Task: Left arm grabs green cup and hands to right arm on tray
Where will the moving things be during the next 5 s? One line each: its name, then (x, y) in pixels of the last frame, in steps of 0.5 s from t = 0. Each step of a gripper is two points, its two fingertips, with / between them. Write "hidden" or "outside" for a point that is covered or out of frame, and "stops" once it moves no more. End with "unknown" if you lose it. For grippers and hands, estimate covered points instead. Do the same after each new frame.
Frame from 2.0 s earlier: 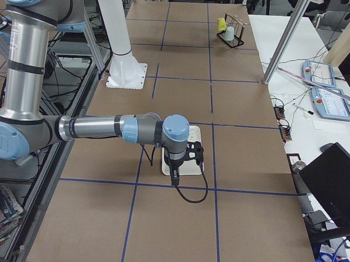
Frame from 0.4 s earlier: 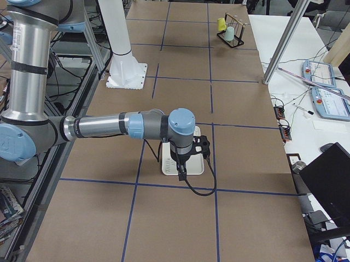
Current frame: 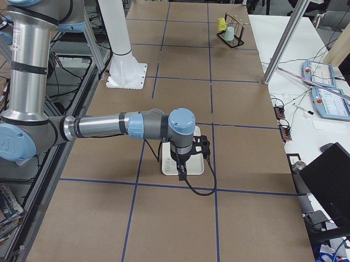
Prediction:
pale green cup: (229, 34) (229, 34) (229, 34) (229, 34) (229, 34) (229, 34) (230, 33) (231, 30) (230, 23) (225, 21) (218, 27)
robot's left gripper: outside (225, 2)/(224, 8) (231, 16)/(233, 24) (233, 24)/(236, 31) (232, 28)/(234, 35) (231, 29)/(233, 37) (232, 31)/(233, 36) (233, 28)/(234, 33) (233, 20)/(234, 25) (229, 13)/(231, 16) (223, 22)/(226, 23)
robot's right gripper: (178, 158)/(181, 177) (178, 159)/(181, 177) (178, 159)/(181, 178) (178, 159)/(181, 178) (178, 159)/(181, 178) (178, 159)/(181, 178) (178, 159)/(181, 178) (178, 159)/(181, 177) (179, 158)/(181, 177) (181, 148)/(183, 167) (194, 126)/(194, 144)

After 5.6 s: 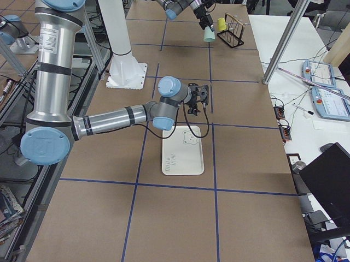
pale green cup: (209, 34) (197, 38) (190, 38) (184, 38) stops
robot's left gripper: (209, 35)/(213, 32) (198, 40)/(202, 35) (188, 41)/(192, 34) (185, 43)/(188, 36) stops
robot's right gripper: (199, 94)/(199, 111) (194, 70)/(194, 86) (188, 50)/(188, 66) (181, 38)/(181, 53) (180, 32)/(180, 47) (182, 30)/(181, 45) (184, 29)/(183, 44) (184, 27)/(184, 42) (185, 29)/(184, 41) (184, 31)/(184, 39) (184, 32)/(184, 38)

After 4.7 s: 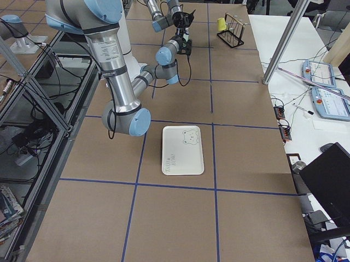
pale green cup: (184, 38) (184, 38) (184, 38) (184, 38) (188, 45) (192, 53) (196, 68) (201, 94) (200, 115) (195, 130) (191, 136)
robot's left gripper: (183, 43)/(187, 36) (183, 43)/(187, 35) (183, 43)/(187, 36) (183, 44)/(189, 34) (191, 45)/(196, 36) (203, 44)/(208, 38) (207, 36)/(211, 37) (208, 14)/(207, 20) outside/(198, 4) outside outside
robot's right gripper: (184, 31)/(184, 38) (184, 32)/(183, 37) (184, 34)/(183, 36) (183, 35)/(183, 35) (183, 35)/(183, 35) (190, 43)/(190, 44) (198, 62)/(198, 62) (200, 88)/(200, 88) (198, 114)/(198, 115) (194, 125)/(194, 126) (191, 133)/(191, 134)

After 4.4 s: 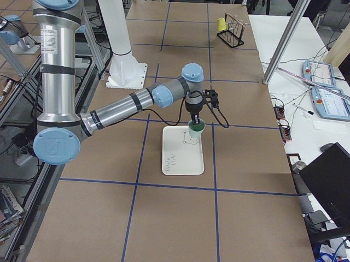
pale green cup: (196, 128) (192, 134) (189, 140) (186, 144) stops
robot's right gripper: (195, 123)/(195, 124) (192, 132)/(192, 132) (188, 135)/(188, 136) (186, 139)/(186, 139) (184, 131)/(185, 141) (184, 132)/(186, 146) (170, 153)/(173, 170) (164, 155)/(164, 174) stops

